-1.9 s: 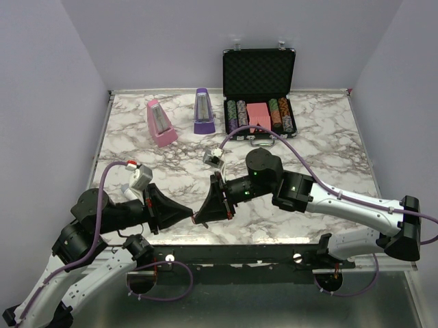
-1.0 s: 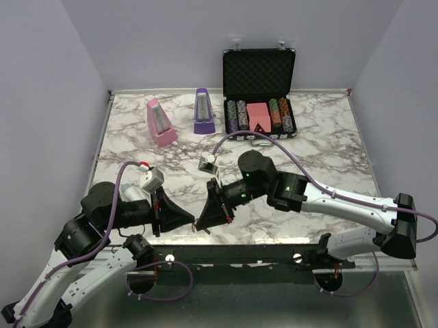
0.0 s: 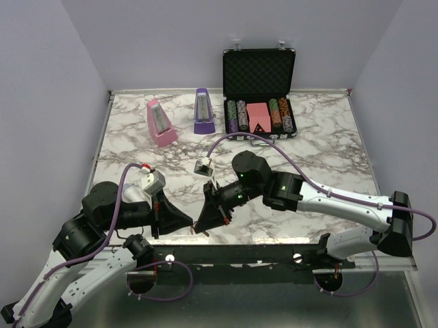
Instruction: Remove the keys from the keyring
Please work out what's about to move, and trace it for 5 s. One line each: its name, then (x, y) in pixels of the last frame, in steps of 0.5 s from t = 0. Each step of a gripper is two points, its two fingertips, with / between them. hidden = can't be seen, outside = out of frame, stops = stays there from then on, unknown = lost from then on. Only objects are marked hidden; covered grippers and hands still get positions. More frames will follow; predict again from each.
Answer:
red key tag: (192, 230) (192, 233) (191, 228) (192, 228) (193, 224) (193, 227) (193, 227) (194, 221) (197, 211) (197, 206) (197, 204)
silver key: (203, 231) (202, 231) (203, 229) (202, 227) (202, 227) (202, 227) (202, 227) (201, 219) (201, 205) (202, 200) (201, 198)
small metal keyring: (194, 223) (194, 225) (193, 222) (192, 220) (193, 219) (194, 219) (194, 219) (194, 215) (194, 203) (194, 198) (192, 197)
robot's left gripper: (193, 221)/(193, 222) (190, 214)/(194, 226) (185, 212)/(190, 227) (189, 213)/(192, 224) (191, 216)/(193, 224) (192, 219)/(193, 221) (193, 220)/(193, 220) (193, 215)/(193, 215) (193, 202)/(193, 202) (192, 198)/(192, 198) (190, 196)/(190, 196)
robot's right gripper: (195, 229)/(195, 229) (194, 229)/(194, 229) (195, 228)/(195, 228) (195, 227)/(195, 227) (194, 226)/(194, 226) (194, 226)/(194, 226) (194, 226)/(194, 226) (195, 224)/(195, 218) (196, 204)/(197, 198) (199, 199)/(199, 192) (197, 195)/(199, 188)

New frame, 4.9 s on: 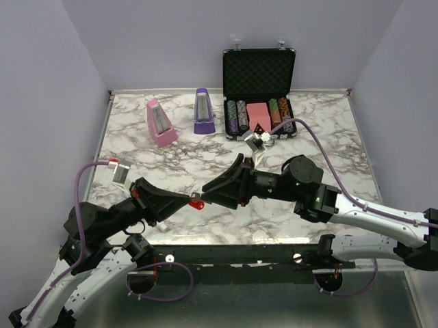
red key tag: (196, 204) (197, 203) (197, 202) (198, 203) (198, 203) (194, 201) (194, 203) (192, 207) (184, 215) (184, 220) (185, 221)
small metal keyring: (192, 197) (192, 196) (191, 195) (191, 196) (191, 196) (188, 193) (187, 195) (186, 198) (184, 207) (186, 212) (187, 213)
robot's left gripper: (190, 197)/(190, 197) (190, 195)/(190, 195) (190, 195)/(190, 195) (190, 192)/(191, 196) (177, 191)/(180, 203) (187, 191)/(188, 198) (185, 192)/(185, 196) (184, 198)/(184, 198) (180, 208)/(180, 208) (182, 209)/(186, 219) (159, 207)/(163, 217)
robot's right gripper: (201, 194)/(202, 187) (194, 195)/(195, 191) (192, 194)/(192, 191) (192, 193)/(192, 193) (192, 190)/(192, 190) (190, 190)/(190, 190) (188, 193)/(188, 193) (186, 196)/(186, 196) (188, 206)/(188, 206) (189, 214)/(189, 214) (191, 213)/(191, 213)

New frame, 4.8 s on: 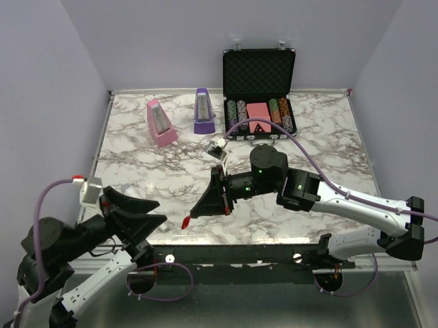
red key tag: (185, 222) (185, 219) (186, 216) (185, 215) (185, 217) (186, 213) (187, 210) (188, 216) (190, 223) (190, 227) (190, 232)
small metal keyring: (188, 213) (186, 211) (185, 210) (185, 209) (185, 208) (185, 208) (185, 209) (186, 213) (189, 218) (190, 222) (190, 226)
robot's left gripper: (160, 203)/(166, 215) (176, 203)/(178, 211) (175, 205)/(174, 214) (182, 205)/(181, 212) (183, 207)/(183, 213) (184, 210)/(183, 211) (185, 210)/(185, 210) (186, 215)/(186, 215) (188, 220)/(188, 220) (190, 223)/(190, 223) (191, 227)/(191, 227)
robot's right gripper: (191, 213)/(191, 213) (190, 211)/(190, 211) (188, 209)/(188, 209) (188, 208)/(188, 208) (187, 207)/(187, 207) (187, 206)/(187, 206) (186, 206)/(186, 206) (189, 212)/(189, 212) (190, 218)/(190, 218) (191, 222)/(191, 222) (192, 227)/(192, 227)

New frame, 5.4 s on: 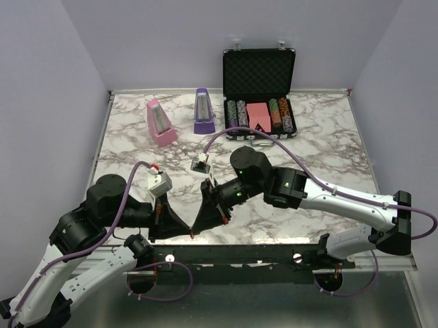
red key tag: (192, 234) (192, 237) (195, 239) (195, 228) (191, 221) (187, 219) (187, 216) (188, 220) (187, 220) (185, 221) (185, 224)
small metal keyring: (191, 230) (193, 232) (195, 234) (196, 224) (191, 214) (188, 213) (187, 211) (187, 211) (188, 211) (188, 213) (190, 217)
robot's left gripper: (192, 229)/(192, 229) (192, 231)/(192, 231) (183, 213)/(188, 227) (174, 202)/(178, 225) (179, 197)/(176, 222) (184, 198)/(181, 218) (188, 202)/(186, 215) (188, 207)/(187, 214) (188, 210)/(188, 210) (187, 211)/(187, 211) (190, 215)/(190, 215)
robot's right gripper: (192, 231)/(192, 231) (193, 234)/(193, 234) (197, 236)/(197, 236) (199, 226)/(199, 226) (193, 214)/(193, 214) (191, 212)/(191, 212) (189, 211)/(189, 211) (189, 209)/(189, 209) (189, 209)/(189, 209) (189, 210)/(189, 210) (191, 216)/(191, 216)

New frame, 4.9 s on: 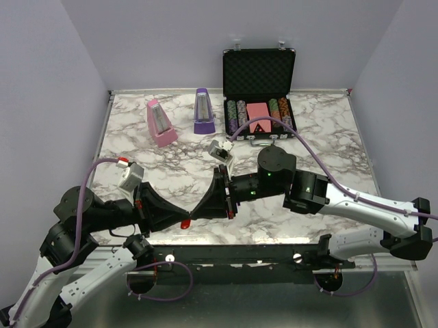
red key tag: (185, 223) (183, 230) (184, 234) (185, 238) (186, 238) (187, 236) (190, 235) (194, 225) (191, 222) (189, 224) (189, 226)
silver key: hidden (202, 223) (204, 228) (207, 232) (207, 233) (207, 232) (207, 234) (207, 226) (204, 222) stops
small metal keyring: (190, 216) (190, 222) (192, 228) (194, 232) (194, 232) (195, 231) (194, 232) (193, 222) (191, 219) stops
robot's left gripper: (190, 214)/(190, 214) (190, 221)/(190, 221) (192, 226)/(192, 226) (194, 230)/(194, 230) (194, 232)/(194, 232) (195, 229)/(195, 229) (194, 219)/(195, 223) (184, 209)/(185, 223) (188, 209)/(188, 220) (189, 212)/(189, 218) (189, 215)/(189, 218)
robot's right gripper: (191, 215)/(191, 215) (191, 223)/(191, 223) (193, 228)/(193, 228) (196, 233)/(196, 233) (196, 234)/(196, 234) (197, 232)/(197, 232) (196, 233)/(196, 233) (197, 224)/(197, 224) (193, 220)/(193, 220) stops

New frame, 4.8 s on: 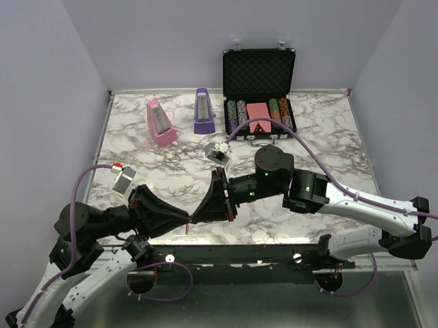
red key tag: (188, 228) (192, 224) (190, 225) (187, 228) (189, 230) hidden (202, 225) (201, 218) hidden hidden hidden
silver key: (203, 221) (202, 221) (200, 223) (199, 227) (201, 229) (204, 229) (204, 223) (212, 217) (222, 213) (231, 209) (240, 206)
small metal keyring: (190, 218) (189, 219) (186, 221) (185, 224) (188, 227) hidden hidden (205, 213) hidden hidden hidden
robot's left gripper: (189, 214)/(189, 218) (188, 217)/(188, 217) (184, 220)/(184, 220) (186, 223)/(186, 223) (186, 227)/(186, 227) (195, 230)/(195, 230) (204, 231)/(204, 231) (202, 224)/(202, 224) (203, 212)/(203, 212) (199, 205)/(199, 205) (185, 196)/(185, 196)
robot's right gripper: (191, 219)/(191, 219) (191, 218)/(191, 218) (187, 219)/(187, 219) (188, 226)/(188, 226) (189, 229)/(189, 229) (196, 231)/(196, 231) (193, 218)/(193, 218) (196, 214)/(196, 214) (212, 201)/(212, 201) (227, 193)/(227, 193) (233, 196)/(233, 196)

